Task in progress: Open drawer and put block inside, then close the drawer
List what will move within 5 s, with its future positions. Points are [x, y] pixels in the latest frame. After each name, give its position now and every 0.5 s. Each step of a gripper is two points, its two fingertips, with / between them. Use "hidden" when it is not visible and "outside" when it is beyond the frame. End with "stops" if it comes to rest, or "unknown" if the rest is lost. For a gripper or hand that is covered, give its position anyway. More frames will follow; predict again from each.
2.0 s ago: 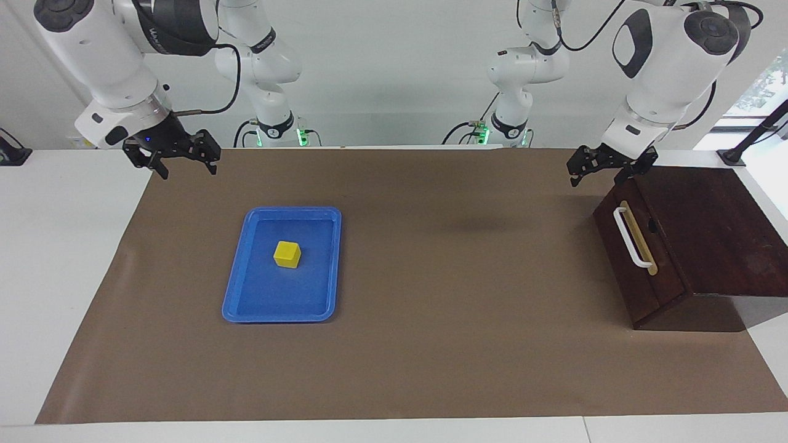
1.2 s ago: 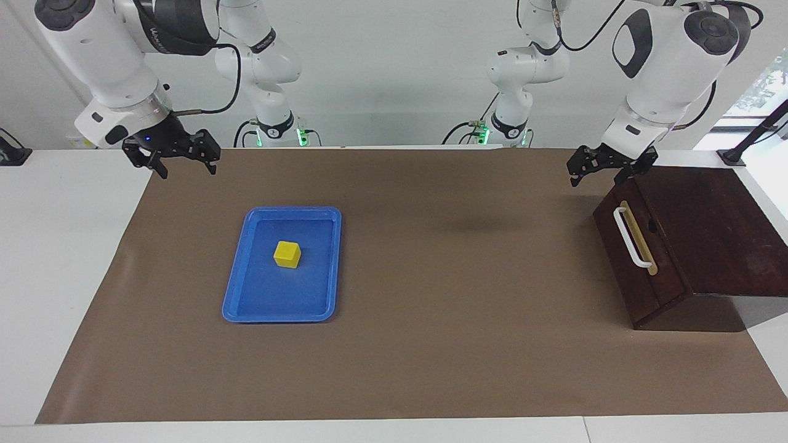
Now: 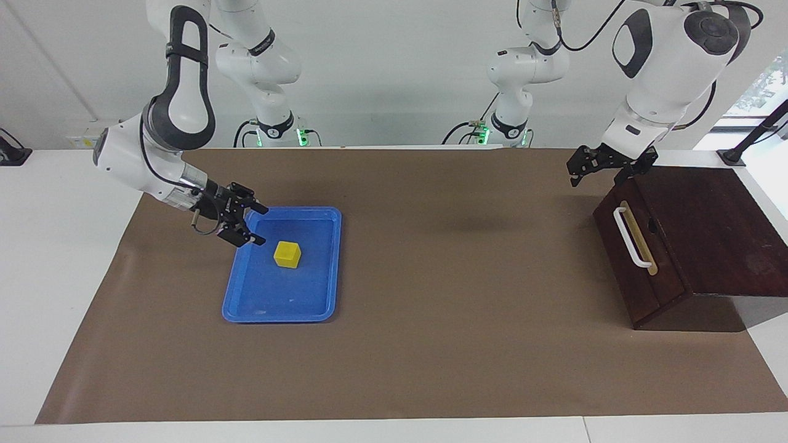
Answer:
yellow block: [287, 255] [287, 255] [287, 255] [287, 255] [287, 255] [287, 255] [287, 255] [292, 258] [309, 248] [319, 221] [321, 206]
robot's left gripper: [575, 183]/[616, 182] [575, 183]/[616, 182] [575, 183]/[616, 182] [575, 183]/[616, 182] [575, 183]/[616, 182] [575, 183]/[616, 182] [575, 183]/[616, 182] [595, 203]/[639, 197] [602, 245]/[646, 239] [607, 253]/[651, 248] [600, 253]/[641, 249]
robot's right gripper: [266, 214]/[264, 242] [276, 229]/[271, 259] [280, 238]/[273, 268] [282, 239]/[275, 268] [287, 242]/[279, 271] [290, 243]/[282, 271] [288, 243]/[281, 270] [291, 252]/[287, 268] [313, 243]/[311, 261] [320, 208]/[321, 227] [321, 195]/[323, 214]

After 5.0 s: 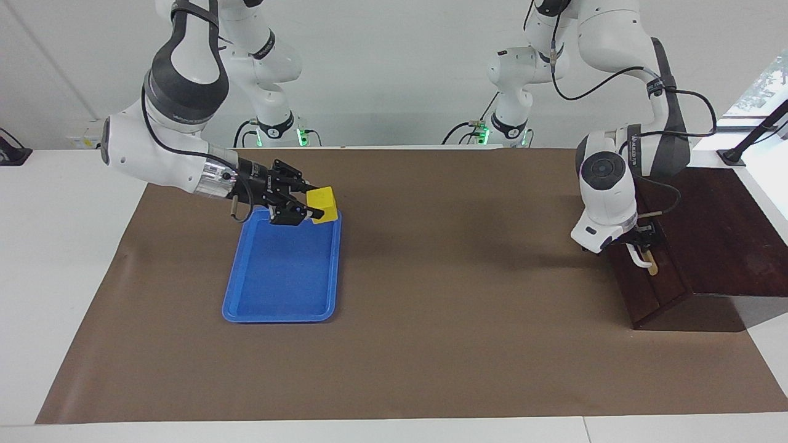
yellow block: [321, 206] [320, 206] [319, 206] [319, 206] [318, 208] [316, 210] [317, 212] [320, 212] [328, 212] [359, 213] [389, 209]
wooden drawer with white handle: [681, 240] [678, 240] [658, 240] [645, 240] [635, 240] [628, 240] stops
robot's left gripper: [601, 253]/[641, 249] [594, 254]/[634, 250] [573, 254]/[613, 252] [560, 254]/[599, 252] [550, 253]/[589, 252] [544, 251]/[582, 251] [540, 251]/[578, 251] [539, 247]/[578, 246] [542, 228]/[585, 227] [523, 219]/[556, 202] [500, 222]/[502, 189]
robot's right gripper: [321, 195]/[323, 214] [319, 195]/[322, 214] [319, 195]/[321, 214] [319, 195]/[321, 214] [317, 198]/[319, 218] [317, 200]/[318, 219] [317, 201]/[317, 221] [321, 201]/[322, 221] [324, 202]/[324, 222] [357, 203]/[358, 223] [388, 198]/[389, 218]

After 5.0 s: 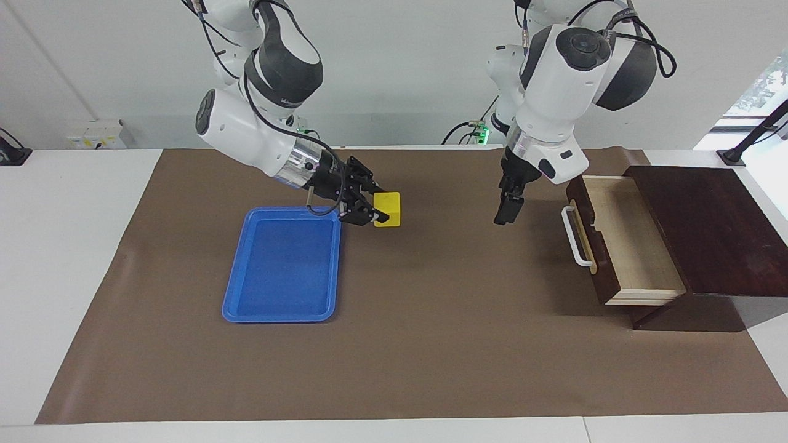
yellow block: [387, 209] [413, 204] [421, 201] stops
robot's left gripper: [501, 222]/[505, 190] [474, 232]/[467, 198] [454, 233]/[447, 198] [441, 224]/[435, 190] [433, 215]/[427, 182] [440, 217]/[433, 187] [440, 217]/[433, 188] [439, 215]/[433, 192] stops
robot's right gripper: [386, 198]/[386, 219] [412, 193]/[413, 213] [420, 189]/[422, 208] [420, 189]/[422, 208] [424, 187]/[426, 206] [424, 187]/[426, 206] [424, 187]/[426, 206] [424, 187]/[426, 206] [423, 188]/[425, 207] [424, 178]/[427, 209] [424, 176]/[427, 209]

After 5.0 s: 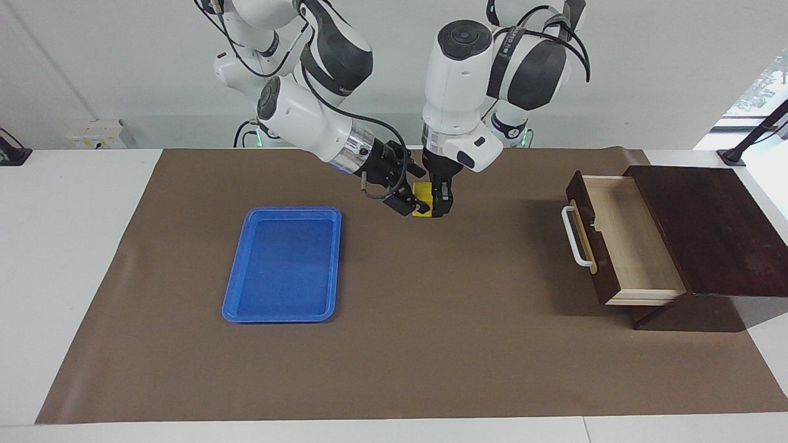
yellow block: [424, 201] [436, 201] [516, 214] [601, 216] [633, 217] [624, 224] [619, 228] [615, 231] stops
robot's left gripper: [438, 215]/[435, 196] [449, 217]/[447, 197] [516, 231]/[514, 209] [628, 230]/[624, 208] [645, 232]/[639, 212] [637, 239]/[628, 220] [632, 240]/[622, 222] [628, 244]/[617, 226] [626, 247]/[616, 229] [629, 250]/[614, 224] [625, 235]/[610, 203]
robot's right gripper: [424, 176]/[427, 209] [405, 189]/[403, 224] [346, 216]/[335, 252] [287, 219]/[289, 248] [249, 211]/[275, 226] [202, 188]/[242, 191] [166, 145]/[212, 141] [169, 151]/[215, 147] stops

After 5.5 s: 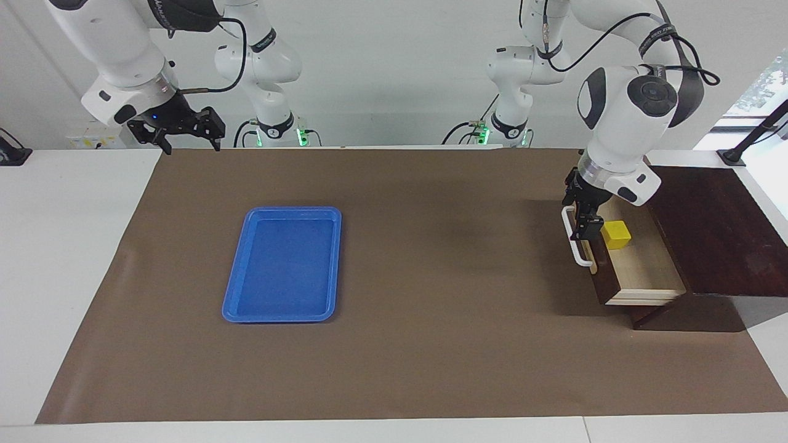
yellow block: [616, 234] [616, 234] [618, 234] [646, 234] hidden hidden hidden hidden hidden hidden hidden
wooden drawer with white handle: [624, 240] [624, 240] [626, 239] [657, 240] [679, 240] stops
robot's left gripper: [576, 238]/[567, 206] [583, 247]/[575, 215] [591, 248]/[584, 217] [627, 247]/[618, 216] [651, 244]/[641, 212] [650, 243]/[641, 212] [623, 245]/[617, 214] [603, 224]/[622, 201] [597, 211]/[627, 197] [588, 205]/[623, 195] [583, 194]/[620, 189]

